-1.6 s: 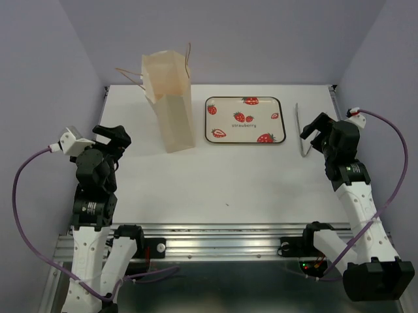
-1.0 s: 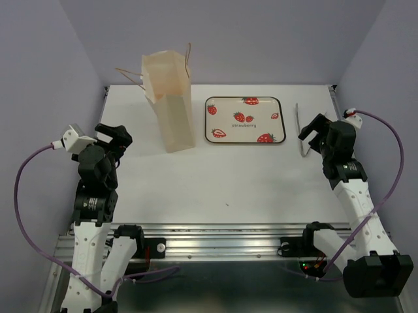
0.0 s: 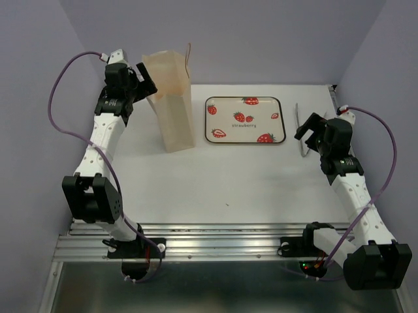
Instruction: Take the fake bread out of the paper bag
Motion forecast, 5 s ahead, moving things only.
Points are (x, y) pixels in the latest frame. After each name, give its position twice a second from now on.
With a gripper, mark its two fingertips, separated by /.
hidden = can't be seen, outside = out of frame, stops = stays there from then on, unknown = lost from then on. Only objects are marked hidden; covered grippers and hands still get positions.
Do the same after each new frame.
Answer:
paper bag: (170, 102) (160, 100) (154, 103) (167, 124) (169, 136) (167, 144) (167, 149) stops
robot's left gripper: (134, 92)/(153, 84) (143, 79)/(143, 79) (136, 78)/(136, 78) (178, 111)/(178, 111) (192, 133)/(192, 133) (183, 137)/(183, 137) (183, 142)/(183, 142) stops
robot's right gripper: (300, 128)/(319, 139) (300, 128)/(319, 138) (300, 128)/(319, 138) (299, 131)/(318, 141) (300, 134)/(320, 145) (300, 140)/(319, 149) (299, 140)/(318, 146) (298, 140)/(317, 147) (298, 136)/(316, 143) (299, 132)/(317, 138) (303, 128)/(313, 131)

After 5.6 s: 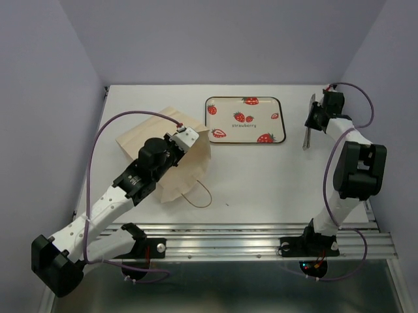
paper bag: (167, 153) (169, 156) (171, 156) (172, 155) (173, 154) (175, 153) (177, 153) (178, 152) (178, 151) stops
metal tongs: (310, 121) (299, 110) (296, 118) (293, 127) (277, 143) (244, 169) (217, 182) (207, 168) (202, 166) (197, 168) (192, 168)
robot's left gripper: (181, 141)/(181, 141) (180, 140)/(180, 140) (181, 141)/(181, 141) (183, 141)/(183, 141) (187, 144)/(187, 144) (192, 144)/(192, 144) (193, 144)/(193, 144) (194, 144)/(194, 144) (198, 142)/(198, 142) stops
robot's right gripper: (307, 123)/(310, 124) (293, 112)/(298, 114) (289, 118)/(297, 121) (287, 128)/(295, 132) (262, 142)/(270, 143) (243, 177)/(248, 173) (212, 187)/(220, 181) (199, 168)/(208, 165) (193, 167)/(202, 169) (189, 168)/(198, 171) (184, 168)/(193, 173)

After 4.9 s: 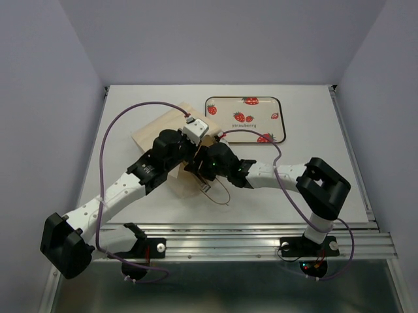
metal tongs: (193, 168) (189, 169) (185, 170) (193, 171) (210, 171) (231, 176) (253, 178) (273, 164) (275, 135) (268, 118) (274, 108)
fake croissant: hidden hidden hidden hidden (186, 155) (200, 159) (219, 159) (248, 142) (270, 123) hidden (261, 93)
robot's left gripper: (199, 143)/(199, 143) (200, 144)/(200, 144) (200, 144)/(200, 144) (198, 141)/(198, 141) (196, 139)/(196, 139) (198, 138)/(198, 138) (196, 137)/(196, 137) (196, 135)/(196, 135) (196, 136)/(196, 136) (194, 134)/(194, 134) (190, 134)/(190, 134)
robot's right gripper: (185, 169)/(194, 173) (182, 169)/(189, 173) (180, 171)/(184, 173) (190, 169)/(194, 171) (205, 172)/(208, 173) (225, 184)/(228, 184) (246, 178)/(251, 178) (271, 166)/(276, 166) (277, 133)/(282, 132) (273, 110)/(276, 106) (275, 103)/(275, 99)

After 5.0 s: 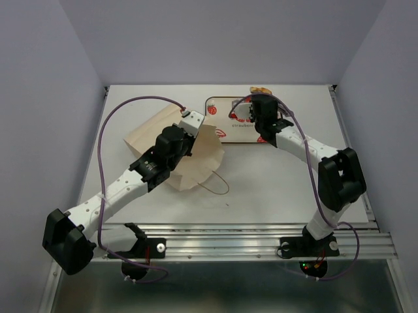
metal tongs: (274, 108) (274, 110) (272, 114) (273, 117) (275, 117) (267, 108) (259, 105) (256, 137) (249, 163) (234, 170) (220, 169)
fake croissant: (261, 93) (266, 99) (264, 105) (263, 109) stops
robot's left gripper: (190, 134)/(190, 134) (190, 136)/(190, 136) (190, 137)/(190, 137) (190, 137)/(190, 137) (190, 137)/(190, 137) (191, 138)/(191, 138) (193, 137)/(193, 137) (192, 138)/(192, 138) (193, 139)/(193, 139) (195, 140)/(195, 140) (196, 140)/(196, 140)
robot's right gripper: (275, 103)/(275, 99) (278, 104)/(278, 101) (275, 113)/(274, 110) (275, 119)/(274, 112) (277, 121)/(276, 113) (266, 114)/(267, 106) (251, 104)/(258, 100) (250, 139)/(256, 138) (246, 180)/(249, 179) (226, 191)/(231, 189) (216, 172)/(223, 172)

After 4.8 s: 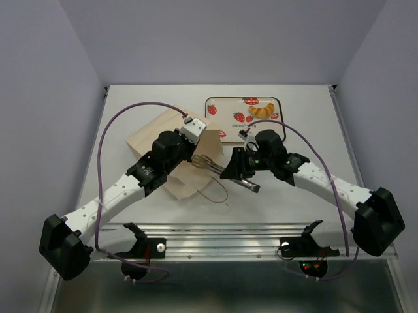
metal tongs: (225, 173) (212, 161) (205, 163) (198, 166) (194, 163) (190, 162) (188, 161) (186, 162) (185, 162) (186, 165) (196, 168)
robot's left gripper: (195, 140)/(195, 140) (196, 141)/(196, 141) (200, 143)/(200, 143) (203, 140)/(203, 140) (203, 142)/(203, 142) (203, 142)/(203, 142) (203, 146)/(203, 146) (202, 149)/(202, 149) stops
robot's right gripper: (219, 178)/(225, 177) (206, 163)/(213, 165) (195, 159)/(201, 164) (190, 163)/(197, 168) (185, 161)/(192, 167) (181, 160)/(188, 166) (177, 163)/(184, 168) (177, 162)/(183, 168) (176, 163)/(181, 167) (178, 165)/(181, 167) (194, 165)/(197, 167)

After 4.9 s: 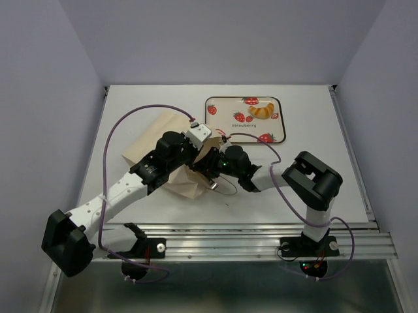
paper bag: (172, 153) (173, 153) (173, 152) (173, 150) (175, 151) (178, 152) (181, 151) stops
metal tongs: (194, 168) (205, 168) (204, 168) (197, 168) (194, 170) (200, 171) (207, 171) (206, 168) (201, 164) (202, 164) (212, 167)
robot's right gripper: (190, 166)/(193, 168) (206, 169)/(208, 170) (193, 169)/(200, 172) (188, 167)/(197, 171) (187, 169)/(189, 170) (202, 169)/(204, 170) (204, 174)/(209, 175) (197, 170)/(206, 173) (192, 165)/(201, 172) (193, 163)/(196, 165) (207, 164)/(210, 165)

